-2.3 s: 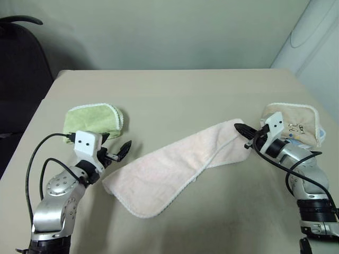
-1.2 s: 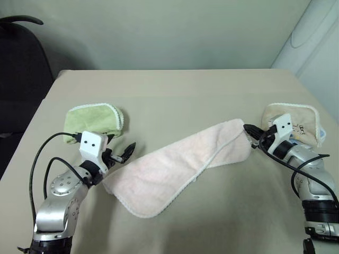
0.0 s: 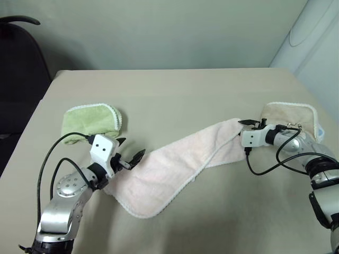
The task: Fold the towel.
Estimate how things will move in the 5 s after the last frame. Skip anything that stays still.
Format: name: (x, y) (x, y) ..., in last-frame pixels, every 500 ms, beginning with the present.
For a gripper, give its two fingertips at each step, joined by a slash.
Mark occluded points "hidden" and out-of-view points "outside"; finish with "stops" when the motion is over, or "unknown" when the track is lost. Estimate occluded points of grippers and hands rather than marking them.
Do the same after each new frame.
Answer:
pink towel: (175, 166) (175, 166) (175, 166) (176, 165) (177, 164) (190, 149) (195, 149) (200, 150) (196, 147) (189, 140) (188, 139)
left gripper: (126, 138)/(145, 149) (127, 141)/(142, 160) (144, 177)/(145, 206) (152, 201)/(146, 233) (150, 205)/(149, 209) (146, 135)/(146, 137) (142, 152)/(142, 155) (137, 169)/(139, 173) (132, 161)/(133, 163) (126, 142)/(132, 149) (116, 128)/(130, 139)
right gripper: (238, 121)/(238, 134) (237, 123)/(239, 128) (239, 124)/(241, 128) (243, 125)/(245, 130) (243, 125)/(245, 130) (267, 111)/(267, 115) (272, 128)/(272, 132) (278, 146)/(278, 150) (264, 133)/(264, 137) (250, 110)/(247, 120) (260, 110)/(248, 121)

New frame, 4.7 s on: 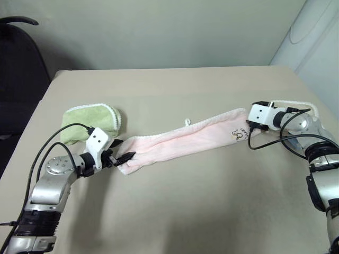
pink towel: (189, 139) (188, 139) (188, 139) (184, 140) (184, 140) (205, 136) (196, 141) (191, 143) (189, 144) (189, 143) (195, 144)
left gripper: (124, 141)/(136, 152) (110, 119)/(127, 130) (140, 135)/(151, 152) (147, 144)/(157, 162) (148, 148)/(158, 166) (149, 145)/(159, 163) (150, 144)/(161, 161) (147, 141)/(160, 157) (132, 146)/(145, 149) (144, 168)/(146, 166) (150, 161)/(152, 158)
right gripper: (252, 104)/(246, 121) (264, 114)/(250, 122) (247, 126)/(254, 134) (241, 122)/(249, 136) (243, 125)/(247, 132) (261, 114)/(264, 119) (221, 124)/(219, 128) (213, 124)/(207, 138) (216, 139)/(212, 138) (211, 128)/(208, 125) (214, 119)/(211, 116)

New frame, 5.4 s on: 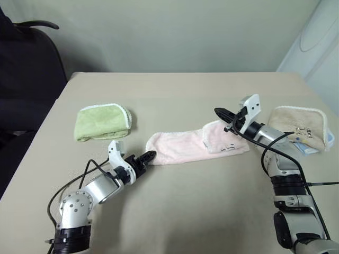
pink towel: (199, 144) (173, 140) (183, 137) (191, 139) (193, 140) (194, 142) (194, 142) (196, 143) (205, 143) (208, 143) (150, 99)
left gripper: (155, 155)/(156, 152) (124, 142)/(125, 140) (164, 123)/(165, 120) (198, 130)/(205, 134) (189, 130)/(195, 135) (180, 138)/(184, 141) (173, 129)/(176, 130) (179, 147)/(184, 143) (194, 147)/(199, 143) (193, 150)/(194, 148) (139, 100)/(141, 97)
right gripper: (217, 112)/(215, 109) (220, 111)/(218, 108) (223, 106)/(221, 103) (232, 108)/(230, 105) (221, 118)/(218, 115) (203, 140)/(200, 138) (216, 129)/(213, 127) (224, 120)/(221, 117) (223, 120)/(220, 116) (225, 117)/(222, 114) (234, 108)/(233, 104)

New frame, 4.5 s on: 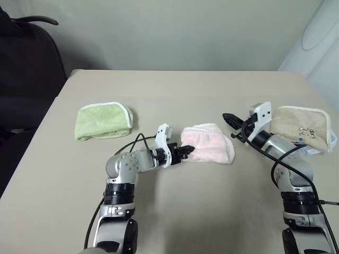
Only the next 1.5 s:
pink towel: (208, 143) (150, 99) (110, 113) (98, 119)
left gripper: (193, 150)/(194, 148) (139, 100)/(141, 97) (104, 124)/(104, 121) (82, 129)/(82, 124)
right gripper: (225, 117)/(222, 114) (234, 108)/(233, 104) (228, 107)/(227, 103) (225, 113)/(223, 109)

